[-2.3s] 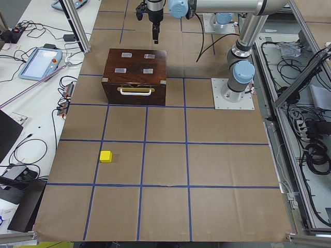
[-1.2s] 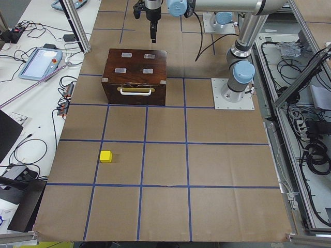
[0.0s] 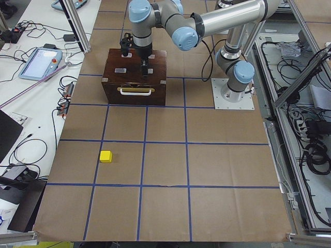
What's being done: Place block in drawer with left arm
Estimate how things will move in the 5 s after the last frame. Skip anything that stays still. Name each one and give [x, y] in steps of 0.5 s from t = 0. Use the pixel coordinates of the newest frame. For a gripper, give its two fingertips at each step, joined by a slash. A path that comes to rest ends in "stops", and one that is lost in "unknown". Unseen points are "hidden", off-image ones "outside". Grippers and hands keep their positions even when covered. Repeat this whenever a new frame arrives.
wooden drawer with white handle: [135, 90] [135, 90] [135, 90] [135, 90] [135, 90] [135, 90] [135, 90] [135, 90] [135, 91] [135, 95] [134, 97]
robot's left gripper: [145, 80]/[146, 66] [140, 91]/[141, 76] [139, 96]/[139, 80] [136, 98]/[136, 82] [135, 103]/[135, 87] [134, 106]/[135, 91] [134, 107]/[134, 92] [133, 108]/[133, 94] [132, 111]/[132, 96] [134, 118]/[134, 102] [136, 124]/[137, 108]

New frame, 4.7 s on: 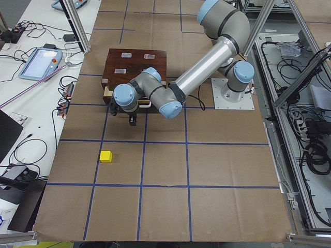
robot's left gripper: [135, 120]/[135, 105] [136, 125]/[137, 109] [137, 126]/[138, 110] [137, 126]/[138, 110] [137, 126]/[138, 110] [136, 132]/[137, 116] [127, 143]/[129, 126] [116, 154]/[119, 136] [108, 161]/[112, 144] [105, 162]/[108, 146] [104, 162]/[108, 147]

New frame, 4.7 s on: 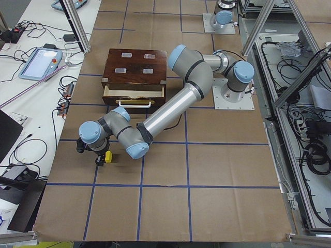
yellow block: [106, 157] [106, 157] [108, 153] [114, 144] [120, 135] [130, 121] [135, 104] [136, 95] [134, 91] stops
robot's left gripper: [104, 161]/[108, 145] [104, 163]/[107, 148] [104, 163]/[106, 153] [105, 160]/[107, 150] [115, 143]/[117, 133] [129, 125]/[131, 115] [135, 104]/[135, 95] [134, 95]/[134, 87] [132, 95]/[132, 87] stops

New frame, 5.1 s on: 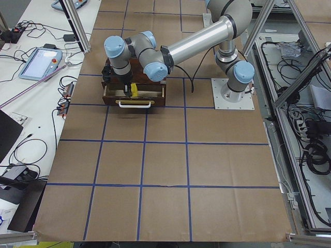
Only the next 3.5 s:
robot's left gripper: [131, 96]/[131, 88] [129, 96]/[130, 83] [131, 92]/[131, 78] [137, 80]/[136, 66] [141, 57]/[139, 45] [152, 44]/[150, 33] [158, 43]/[157, 33] [159, 43]/[158, 33]

